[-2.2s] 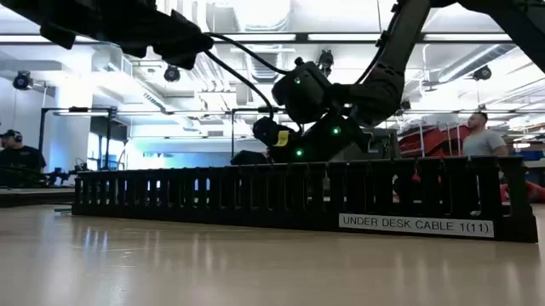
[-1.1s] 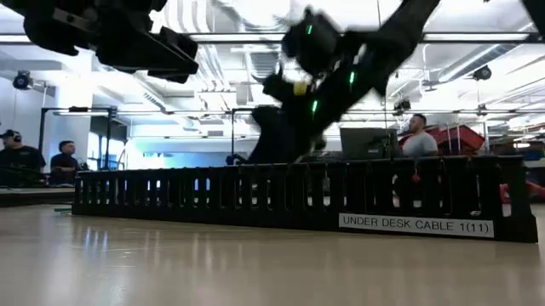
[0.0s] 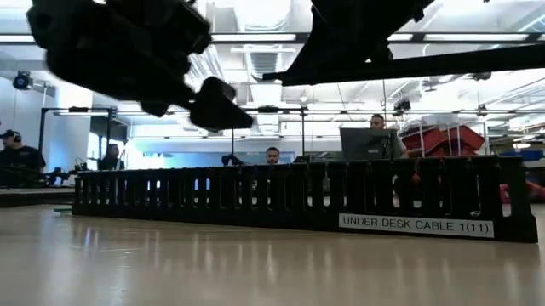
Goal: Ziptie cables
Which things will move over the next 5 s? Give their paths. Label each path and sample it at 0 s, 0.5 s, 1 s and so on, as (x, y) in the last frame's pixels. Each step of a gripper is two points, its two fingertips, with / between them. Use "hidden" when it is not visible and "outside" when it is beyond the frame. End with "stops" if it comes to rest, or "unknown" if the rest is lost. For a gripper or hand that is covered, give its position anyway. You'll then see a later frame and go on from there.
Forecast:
black slotted cable tray: (305, 197) (305, 197) (339, 199) (303, 199) (158, 186) (145, 193) stops
long black tray cover: (426, 66) (426, 66) (430, 67) (434, 62) (434, 66) (431, 65) (430, 65) (422, 89) (400, 115) (387, 144) (383, 167)
left gripper: (252, 124)/(217, 109) (345, 156)/(327, 119) (328, 223)/(351, 191) (322, 229)/(311, 204) (169, 204)/(189, 183) (191, 158)/(192, 181) (224, 177)/(226, 175) (221, 217)/(223, 197) (223, 217)/(220, 202) stops
right gripper: (279, 78)/(290, 83) (281, 78)/(291, 83) (298, 82)/(308, 87) (305, 84)/(315, 89) (312, 90)/(322, 96) (306, 84)/(316, 93) (305, 83)/(315, 92) (281, 94)/(292, 102) (242, 127)/(254, 130) (232, 168)/(244, 169) (238, 170)/(249, 172)

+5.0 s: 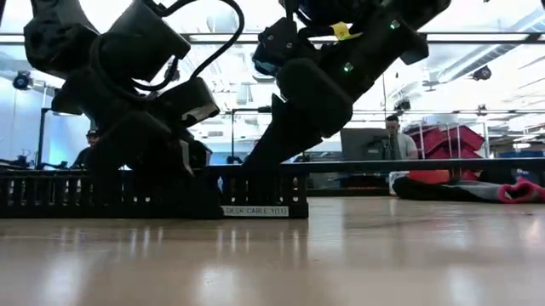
black slotted cable tray: (143, 194) (143, 194) (137, 195) (140, 194) (143, 194) (145, 194) (148, 194) (152, 194) stops
long black tray cover: (383, 167) (383, 169) (377, 169) (380, 170) (383, 171) (382, 170) (380, 169) (379, 168) (381, 169) (379, 169) (373, 170)
left gripper: (221, 217)/(220, 202) (221, 217)/(220, 202) (214, 218)/(215, 202) (182, 211)/(190, 196) (149, 205)/(165, 190) (145, 205)/(160, 191) (147, 207)/(159, 193) (150, 208)/(159, 196) (155, 208)/(163, 196) stops
right gripper: (238, 170)/(249, 172) (234, 170)/(245, 172) (222, 169)/(235, 171) (227, 170)/(239, 171) (232, 170)/(244, 172) (231, 169)/(243, 171) (229, 169)/(241, 171) (228, 168)/(240, 171) (231, 168)/(243, 171) (229, 168)/(241, 171) (219, 166)/(230, 171)

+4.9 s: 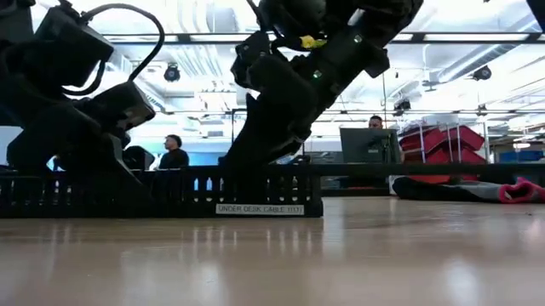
black slotted cable tray: (154, 194) (157, 194) (158, 194) (159, 194) (160, 194) (164, 194) (169, 195) (169, 195) (175, 195) stops
long black tray cover: (373, 170) (372, 169) (366, 169) (360, 169) (353, 170) (353, 170) (353, 169) (353, 168) (343, 168) (339, 169) (338, 169)
left gripper: (154, 208)/(163, 196) (160, 208)/(167, 196) (161, 199)/(169, 190) (161, 186)/(172, 183) (162, 174)/(174, 176) (122, 209)/(145, 192) (123, 206)/(145, 192) (126, 204)/(146, 192) (128, 205)/(151, 192) (134, 188)/(155, 181) (107, 188)/(138, 179)
right gripper: (219, 167)/(230, 171) (219, 165)/(230, 170) (208, 166)/(220, 170) (195, 167)/(208, 171) (182, 168)/(196, 171) (187, 169)/(200, 171) (189, 168)/(202, 171) (188, 167)/(202, 170) (156, 167)/(171, 170) (145, 168)/(160, 171) (147, 168)/(161, 171)

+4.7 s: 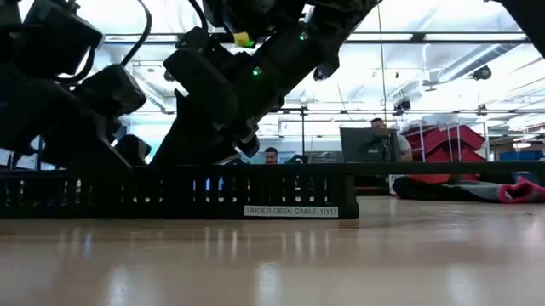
long black tray cover: (339, 169) (338, 169) (337, 169) (325, 170) (312, 170) (310, 170) (310, 170) (310, 170) (310, 168) (310, 164) (310, 163)
left gripper: (136, 177)/(157, 174) (87, 196)/(126, 181) (38, 214)/(95, 189) (46, 211)/(93, 191) (55, 207)/(90, 193) (57, 207)/(89, 194) (58, 207)/(89, 194) (58, 207)/(89, 194) (54, 207)/(89, 194) stops
right gripper: (146, 168)/(161, 171) (148, 168)/(162, 171) (149, 168)/(163, 171) (147, 163)/(162, 168) (145, 158)/(162, 165) (146, 152)/(165, 160) (142, 154)/(163, 161) (131, 168)/(153, 172) (135, 168)/(153, 172) (130, 166)/(149, 169) (129, 165)/(148, 168)

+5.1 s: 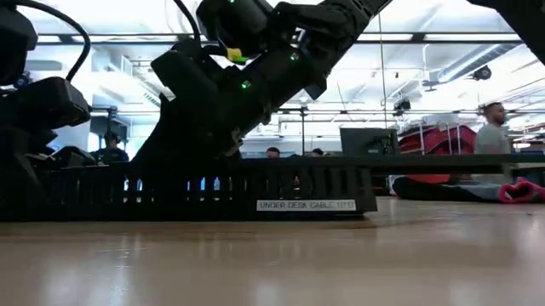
long black tray cover: (310, 163) (317, 166) (325, 169) (329, 170) (330, 171) (332, 171) (335, 170) (338, 170) (338, 170) (337, 170) (327, 170)
left gripper: (51, 207)/(87, 194) (61, 207)/(94, 192) (71, 207)/(101, 191) (77, 206)/(104, 191) (79, 205)/(105, 192) (89, 204)/(112, 192) (109, 203)/(129, 191) (128, 203)/(145, 191) (125, 202)/(146, 188) (118, 204)/(139, 190) (115, 206)/(135, 192)
right gripper: (129, 165)/(148, 168) (134, 166)/(152, 169) (139, 167)/(155, 170) (143, 168)/(158, 171) (146, 168)/(161, 171) (150, 168)/(164, 172) (153, 169)/(167, 172) (157, 169)/(170, 172) (155, 169)/(169, 172) (154, 169)/(168, 172) (141, 169)/(155, 171)

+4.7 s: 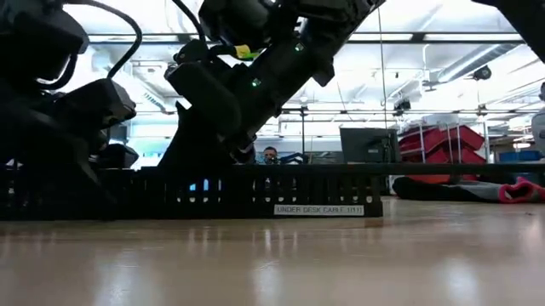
long black tray cover: (337, 170) (320, 170) (307, 169) (309, 169) (311, 167) (310, 167) (312, 167) (309, 169) (296, 170) (290, 169) (290, 169)
left gripper: (118, 206)/(136, 192) (114, 206)/(134, 192) (105, 205)/(130, 190) (83, 203)/(120, 185) (92, 204)/(116, 190) (100, 202)/(119, 190) (101, 201)/(121, 190) (109, 190)/(129, 183) (88, 194)/(115, 186) (74, 200)/(101, 189) (71, 202)/(97, 190)
right gripper: (154, 169)/(168, 172) (133, 168)/(147, 171) (116, 167)/(131, 171) (118, 167)/(133, 171) (120, 167)/(135, 171) (122, 167)/(136, 171) (122, 167)/(136, 171) (121, 168)/(135, 172) (103, 168)/(118, 171) (94, 167)/(110, 171) (94, 167)/(109, 171)

